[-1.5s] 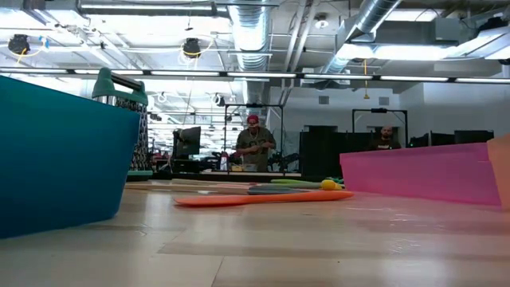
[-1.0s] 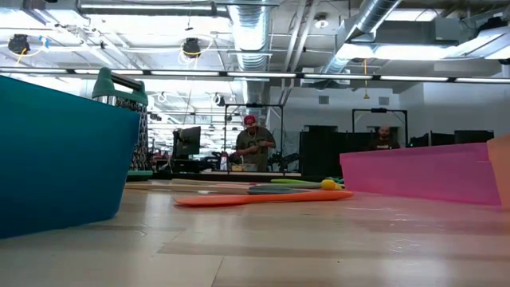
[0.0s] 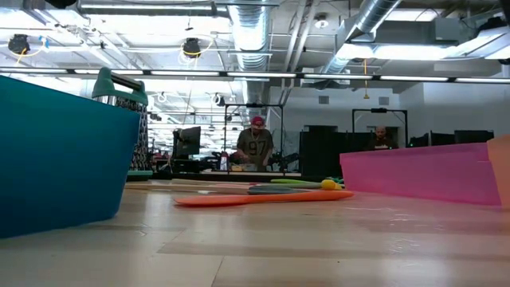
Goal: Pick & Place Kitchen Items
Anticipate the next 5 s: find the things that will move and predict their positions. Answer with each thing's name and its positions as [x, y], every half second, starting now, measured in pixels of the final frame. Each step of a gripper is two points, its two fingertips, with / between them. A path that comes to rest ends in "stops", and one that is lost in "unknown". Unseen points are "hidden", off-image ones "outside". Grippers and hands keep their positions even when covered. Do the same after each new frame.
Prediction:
robot's right gripper: outside outside outside outside outside outside outside outside [340, 60]/[316, 59] [343, 111]/[322, 109] [331, 152]/[309, 144]

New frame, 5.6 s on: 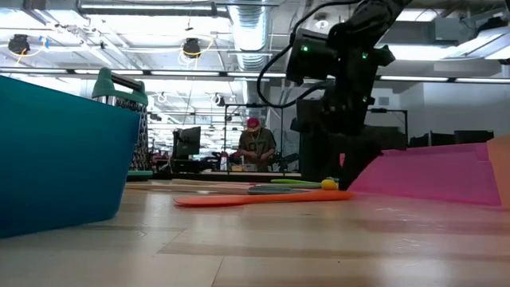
yellow spatula: [331, 185] [326, 185] [321, 185] [316, 185] [316, 185] [316, 185] [316, 184] [312, 184] [298, 158] [306, 71] [323, 2]
robot's right gripper: [335, 194]/[312, 184] [331, 194]/[315, 188] [311, 188]/[309, 187] [310, 169]/[306, 167] [317, 153]/[297, 149] [331, 180]/[309, 173] [341, 213]/[320, 206] [324, 205]/[323, 204] [310, 186]/[309, 186] [285, 78]/[285, 79] outside

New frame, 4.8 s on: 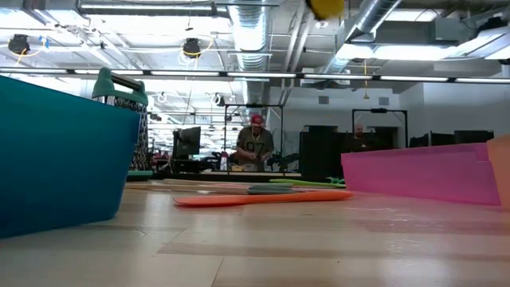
yellow spatula: [323, 2] hidden hidden hidden hidden hidden [175, 1] [93, 47] [43, 75] hidden hidden
robot's right gripper: outside outside outside outside outside outside outside outside/[0, 5] [12, 74]/[22, 84] outside/[40, 8] outside

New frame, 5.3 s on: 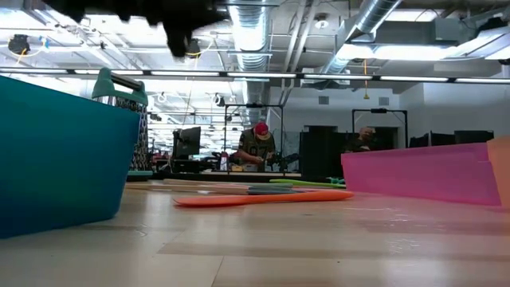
orange spatula: [264, 199] [264, 199] [264, 198] [266, 197] [267, 196] [277, 119] [281, 39] [176, 199] stops
robot's left gripper: [228, 14]/[226, 0] [248, 103]/[243, 86] [290, 118]/[307, 103] [276, 190]/[294, 193] [274, 206]/[278, 207] [286, 170]/[286, 170] outside outside outside [192, 111]/[163, 97] [175, 161]/[150, 156]

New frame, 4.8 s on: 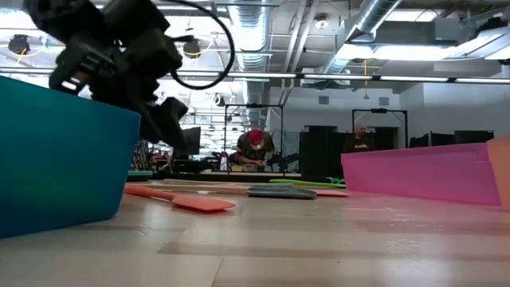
orange spatula: [176, 199] [176, 199] [185, 197] [196, 194] [197, 191] [199, 184] [199, 191] [199, 193] [197, 193] [197, 192] [201, 190]
robot's left gripper: [183, 146]/[159, 138] [169, 173]/[144, 168] [164, 207]/[136, 205] [158, 210]/[153, 210] [167, 197]/[167, 197] [182, 164]/[182, 164] [175, 177]/[174, 176] [166, 183]/[152, 182] [162, 192]/[145, 196] [144, 202]/[135, 206] [151, 206]/[144, 209]

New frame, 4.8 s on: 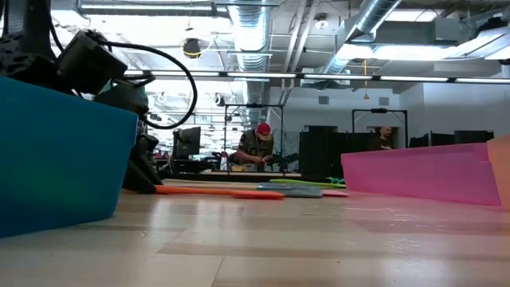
orange spatula: [200, 191] [201, 189] [201, 173] [194, 107] [187, 40] hidden hidden hidden hidden hidden hidden
robot's left gripper: [150, 206]/[145, 208] [149, 207]/[147, 208] [157, 192]/[156, 192] [171, 162]/[170, 161] [180, 47]/[180, 44] outside outside outside outside outside outside

